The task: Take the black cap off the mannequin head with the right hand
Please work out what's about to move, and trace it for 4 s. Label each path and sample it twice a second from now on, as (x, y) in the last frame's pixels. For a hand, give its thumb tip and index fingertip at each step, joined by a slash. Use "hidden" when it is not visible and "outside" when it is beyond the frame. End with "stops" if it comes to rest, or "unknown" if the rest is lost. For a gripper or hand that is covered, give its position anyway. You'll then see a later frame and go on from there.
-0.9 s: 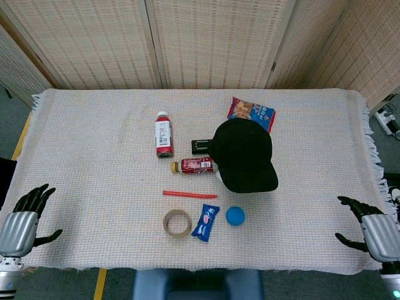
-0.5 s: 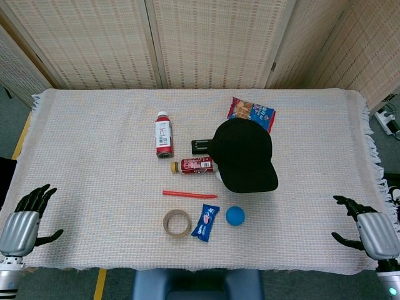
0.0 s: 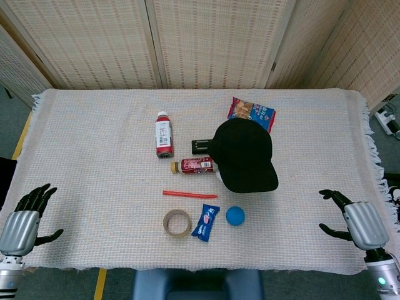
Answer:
black cap: (243, 155) (243, 155) (242, 154) (240, 147) (244, 132) (261, 116) (287, 142) (290, 160) (286, 170)
right robot hand: (319, 224)/(319, 192) (279, 201)/(277, 173) (269, 192)/(268, 168) (263, 179)/(265, 165) (269, 157)/(273, 152) (277, 134)/(281, 127) (304, 161)/(306, 150) (305, 181)/(303, 168) (298, 198)/(294, 164)

